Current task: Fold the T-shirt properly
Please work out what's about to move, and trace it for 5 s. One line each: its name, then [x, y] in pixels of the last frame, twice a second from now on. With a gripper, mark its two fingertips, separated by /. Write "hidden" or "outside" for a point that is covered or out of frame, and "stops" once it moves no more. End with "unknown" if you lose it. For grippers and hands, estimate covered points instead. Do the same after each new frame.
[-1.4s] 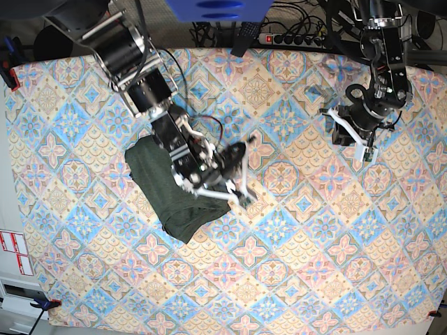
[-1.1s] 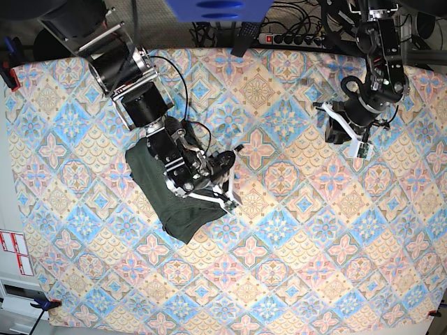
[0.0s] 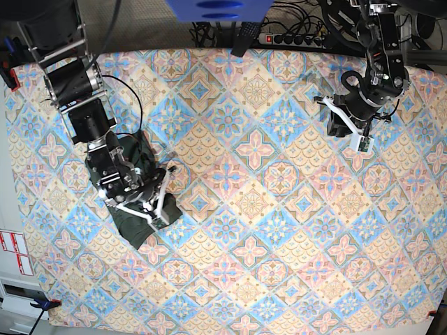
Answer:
dark green folded T-shirt: [132, 191] [110, 192] [109, 192] [112, 191] [115, 190] [116, 190] [121, 189] stops
robot's left gripper: [333, 129]/[327, 128] [333, 129]/[327, 128] [333, 131]/[327, 130] [333, 135]/[328, 134] [333, 135]/[327, 133] [333, 134]/[327, 133] [333, 130]/[327, 129] [333, 131]/[327, 129] [358, 106]/[357, 106] [364, 46]/[363, 46] [353, 12]/[352, 12]
robot's right gripper: [152, 186]/[151, 186] [145, 215]/[144, 215] [107, 177]/[107, 177] [95, 158]/[94, 159] [117, 158]/[116, 158] [120, 158]/[119, 158] [135, 159]/[134, 159] [118, 160]/[118, 160] [102, 94]/[101, 94] [96, 42]/[95, 42] outside

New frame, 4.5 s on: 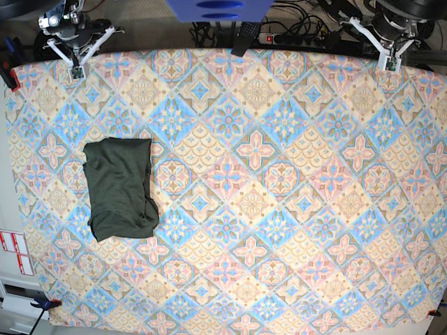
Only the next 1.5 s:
robot's left gripper: [364, 46]/[363, 46] [353, 12]/[352, 12] outside outside
robot's right gripper: [96, 42]/[95, 42] outside outside outside

